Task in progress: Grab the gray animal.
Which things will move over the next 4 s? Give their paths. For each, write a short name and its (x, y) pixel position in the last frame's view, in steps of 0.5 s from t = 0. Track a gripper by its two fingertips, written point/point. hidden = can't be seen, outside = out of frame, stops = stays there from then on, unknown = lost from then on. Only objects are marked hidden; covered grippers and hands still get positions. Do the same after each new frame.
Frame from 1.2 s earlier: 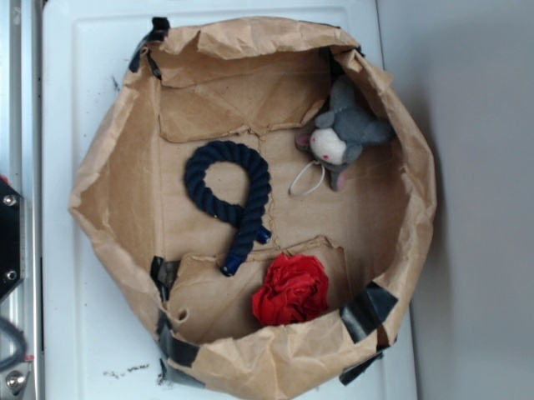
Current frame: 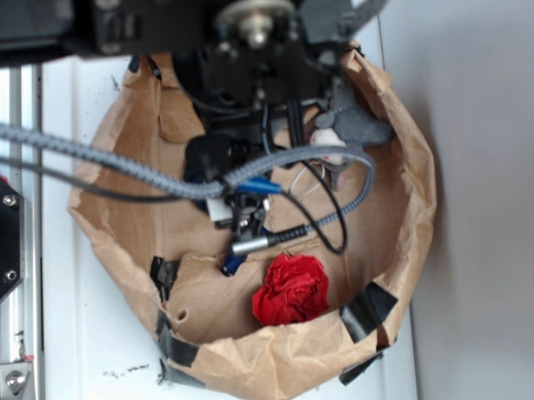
gray plush mouse: (344, 133) hidden hidden hidden (344, 133) (351, 135) (362, 137) (361, 140) (342, 139)
black robot gripper: (219, 133)/(279, 125) (249, 132)/(308, 129) (280, 131)/(337, 133) (311, 129)/(366, 137) (323, 124)/(373, 146) (334, 121)/(375, 152) (347, 124)/(375, 153) (351, 132)/(370, 151) (334, 132)/(355, 150)

